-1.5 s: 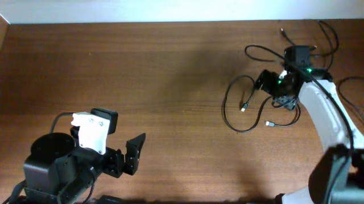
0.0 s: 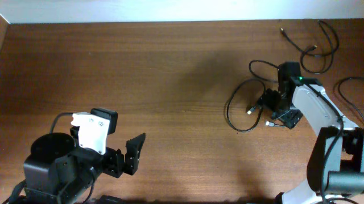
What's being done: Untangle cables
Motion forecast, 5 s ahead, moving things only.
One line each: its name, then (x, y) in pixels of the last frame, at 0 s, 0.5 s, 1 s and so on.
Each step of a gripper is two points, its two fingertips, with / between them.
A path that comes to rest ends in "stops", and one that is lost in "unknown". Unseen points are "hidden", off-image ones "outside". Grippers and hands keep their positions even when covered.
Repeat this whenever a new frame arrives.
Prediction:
black cable with silver plugs: (262, 107) (265, 109) (268, 111) (273, 111) (281, 113) (302, 118) (315, 121) stops
robot's right gripper: (262, 107)/(284, 124) (267, 111)/(289, 126) (269, 105)/(280, 113) (275, 114)/(297, 128) (289, 107)/(299, 117) (317, 115)/(320, 118) (300, 111)/(335, 125) (293, 160)/(329, 170) (259, 150)/(286, 146) (262, 122)/(290, 123) (265, 121)/(293, 123)

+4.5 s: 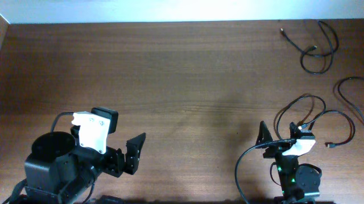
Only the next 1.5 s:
robot's left gripper: (110, 123)/(145, 135) (107, 124)/(143, 134) (78, 144)/(116, 142) (98, 124)/(129, 124)

